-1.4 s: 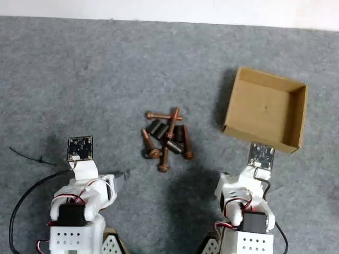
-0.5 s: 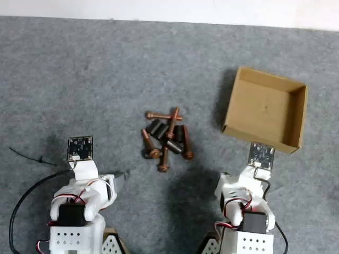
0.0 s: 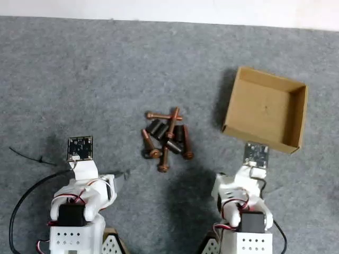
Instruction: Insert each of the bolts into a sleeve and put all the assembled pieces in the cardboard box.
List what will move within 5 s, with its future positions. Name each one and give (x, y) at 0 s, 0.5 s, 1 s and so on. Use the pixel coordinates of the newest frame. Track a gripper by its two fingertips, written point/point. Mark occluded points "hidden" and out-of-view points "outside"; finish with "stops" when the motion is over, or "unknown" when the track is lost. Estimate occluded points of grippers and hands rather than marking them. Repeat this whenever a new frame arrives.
left gripper: (95, 180)/(127, 174) (97, 157)/(128, 152) (98, 135)/(129, 130) (99, 137)/(129, 132) (99, 137)/(131, 131) stops
right gripper: (220, 174)/(229, 175) (219, 172)/(228, 173) (219, 171)/(228, 171) (231, 169)/(241, 168) (176, 148)/(188, 142) (154, 145)/(168, 136) (153, 148)/(168, 138) (157, 146)/(173, 137) (163, 152)/(179, 142) (167, 162)/(184, 151) (162, 156)/(180, 145)

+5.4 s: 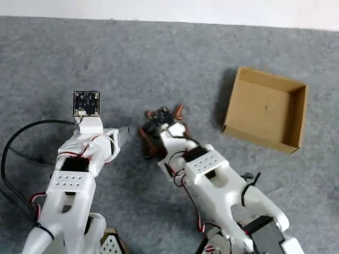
left gripper: (98, 137)/(131, 130) (98, 137)/(131, 130) (99, 137)/(131, 130) (99, 137)/(131, 131) (106, 138)/(138, 135) (112, 139)/(144, 139) (119, 140)/(151, 143) (133, 142)/(166, 139) (136, 142)/(166, 138) (137, 142)/(166, 138) (137, 141)/(158, 139)
right gripper: (164, 153)/(182, 141) (170, 151)/(185, 141) (172, 150)/(184, 142) (173, 149)/(183, 142) (177, 149)/(187, 144) (181, 150)/(190, 145) (184, 150)/(194, 146) stops

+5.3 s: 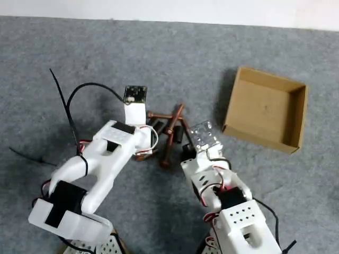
copper bolt: (139, 144) (112, 140) hidden hidden hidden (108, 141) (108, 141) (108, 141) (108, 141) (107, 139) (105, 136)
left gripper: (137, 141)/(145, 141) (109, 136)/(117, 138) (115, 144)/(120, 150) (116, 149)/(119, 156) (101, 136)/(106, 146) (94, 123)/(106, 134) (85, 119)/(103, 122) (99, 137)/(115, 134) (105, 144)/(119, 139) (105, 143)/(117, 136) (102, 142)/(109, 132)

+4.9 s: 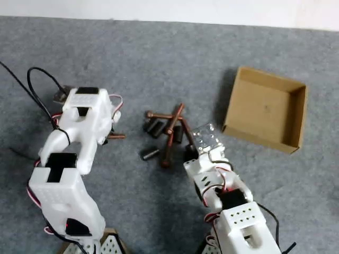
copper bolt: (105, 136) (105, 135) (102, 138) (104, 142) (118, 147) (121, 135) (126, 128) (135, 128) (140, 128) (146, 135) (152, 142)
black sleeve: (192, 150) (192, 150) (192, 150) (192, 150) (187, 151) (178, 154) (167, 154) (163, 151) stops
left gripper: (103, 142)/(110, 133) (97, 141)/(104, 131) (94, 141)/(100, 132) (94, 142)/(100, 135) (108, 143)/(114, 137) (111, 132)/(117, 125) (115, 126)/(121, 118) (123, 125)/(130, 117) (129, 125)/(136, 117) (134, 131)/(141, 123) (140, 138)/(147, 131)
right gripper: (187, 151)/(197, 147) (187, 151)/(197, 147) (187, 151)/(197, 147) (186, 151)/(196, 147) (182, 152)/(191, 148) (173, 155)/(182, 149) (163, 157)/(171, 150) (158, 153)/(166, 146) stops

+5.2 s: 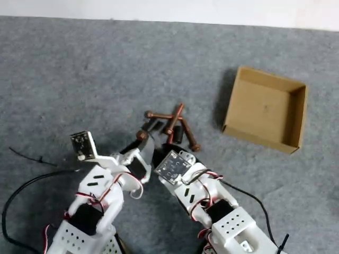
copper bolt: (154, 145) (178, 139) (202, 132) (226, 126) hidden hidden hidden (263, 115) stops
black sleeve: (160, 150) (182, 141) (204, 131) (226, 122) hidden hidden hidden (263, 114) stops
left gripper: (142, 141)/(149, 134) (139, 137)/(149, 127) (136, 133)/(148, 120) (132, 129)/(148, 114) (127, 127)/(146, 112) stops
right gripper: (156, 153)/(164, 146) (177, 142)/(186, 137) (198, 132)/(209, 128) (219, 121)/(231, 120) (243, 116)/(259, 116) (250, 108)/(268, 108) (209, 123)/(229, 119) (159, 144)/(181, 134) (162, 142)/(184, 132) (173, 137)/(191, 131) (172, 136)/(190, 131)

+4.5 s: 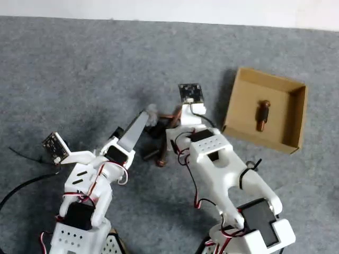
copper bolt: (175, 119) (176, 119) (176, 119) (177, 119) hidden hidden hidden hidden hidden (182, 120) (182, 120)
right gripper: (173, 137)/(191, 131) (172, 136)/(190, 131) (171, 135)/(190, 132) (171, 134)/(189, 132) (172, 133)/(190, 131) (174, 133)/(191, 131) (175, 132)/(191, 131) (178, 133)/(192, 131) (180, 133)/(192, 132) (181, 134)/(192, 132) (183, 137)/(195, 134)

